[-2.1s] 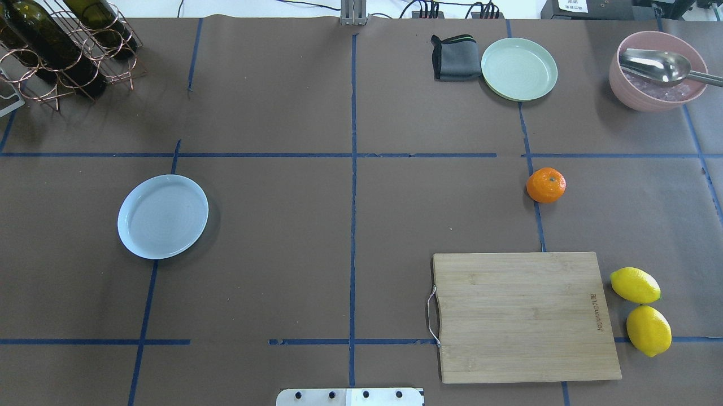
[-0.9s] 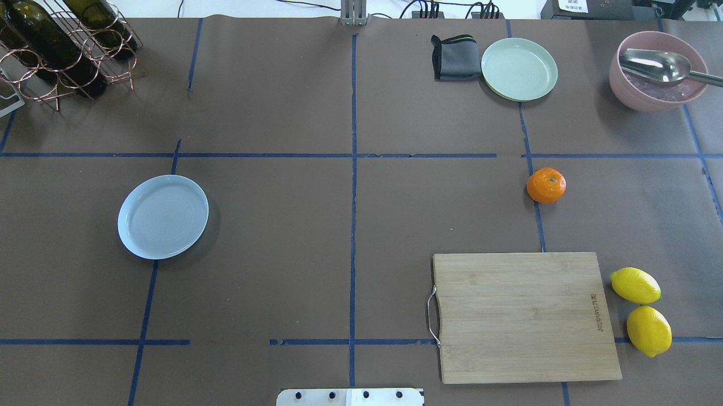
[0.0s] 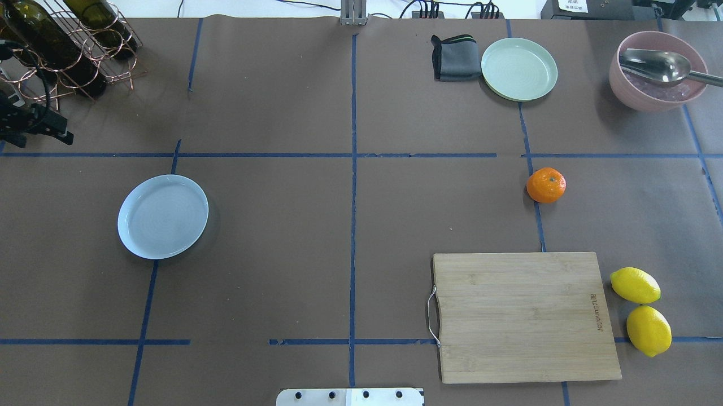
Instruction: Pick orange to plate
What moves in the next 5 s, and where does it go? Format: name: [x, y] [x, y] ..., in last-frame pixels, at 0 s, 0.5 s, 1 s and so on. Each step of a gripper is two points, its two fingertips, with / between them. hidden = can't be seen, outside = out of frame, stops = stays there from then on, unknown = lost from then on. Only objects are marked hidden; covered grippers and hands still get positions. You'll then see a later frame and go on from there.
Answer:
light blue plate: [163, 217] [163, 217] [163, 217] [163, 217] [163, 217] [164, 217] [178, 194] [195, 168] [212, 142] [305, 182] [351, 207]
robot's left gripper: [26, 143]/[69, 142] [79, 189]/[121, 182] [101, 210]/[138, 204] [106, 215]/[138, 210] [114, 217]/[136, 214] [118, 219]/[136, 216] [121, 215]/[123, 215] [85, 183]/[86, 183] [166, 156]/[167, 155] [277, 202]/[278, 202] [312, 225]/[313, 224]
robot's right gripper: outside outside outside outside outside outside outside outside [720, 115]/outside [676, 115]/[719, 117] [635, 117]/[678, 121]

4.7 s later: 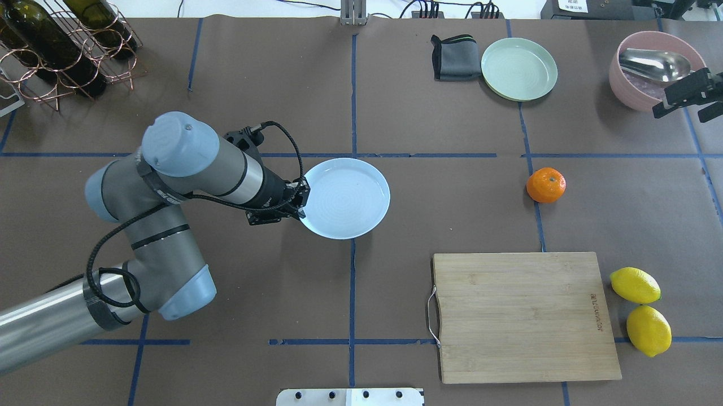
light blue plate: [345, 198] [354, 211] stops
orange: [546, 185] [546, 185] [546, 185] [546, 185] [546, 185] [546, 185] [546, 185] [545, 184] [537, 179] [529, 173] [508, 172]
robot's left gripper: [300, 215]/[301, 215] [314, 228]/[315, 228] [309, 227]/[311, 226] [277, 206]/[308, 190] [254, 183]/[290, 163] [241, 178]/[277, 158] [235, 172]/[271, 152] [233, 169]/[268, 149] [231, 169]/[267, 148] [226, 166]/[262, 145] [188, 157]/[226, 140]
robot's right gripper: [656, 114]/[698, 118] [628, 119]/[671, 123] [617, 126]/[660, 129] [580, 141]/[623, 143] [547, 157]/[590, 155] [534, 167]/[575, 163] [529, 177]/[568, 173] [525, 187]/[564, 181] [524, 190]/[562, 185] [518, 184]/[549, 179] [491, 166]/[523, 163]

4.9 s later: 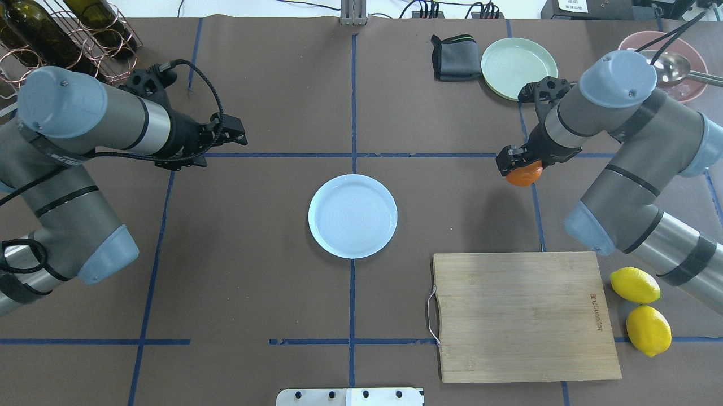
orange: [523, 169] [470, 178] [417, 187] [369, 196] [352, 204] stops
robot's left gripper: [205, 161]/[242, 142] [119, 132]/[161, 122] [10, 107]/[62, 114] outside/[6, 136] outside outside outside outside outside outside outside
robot's right gripper: [503, 172]/[534, 168] [449, 160]/[482, 161] [397, 174]/[431, 174] [350, 198]/[384, 197] [337, 207]/[370, 204] [331, 205]/[373, 203] [367, 166]/[414, 167] [472, 133]/[521, 128] [577, 113]/[624, 105] [679, 116]/[722, 106] outside

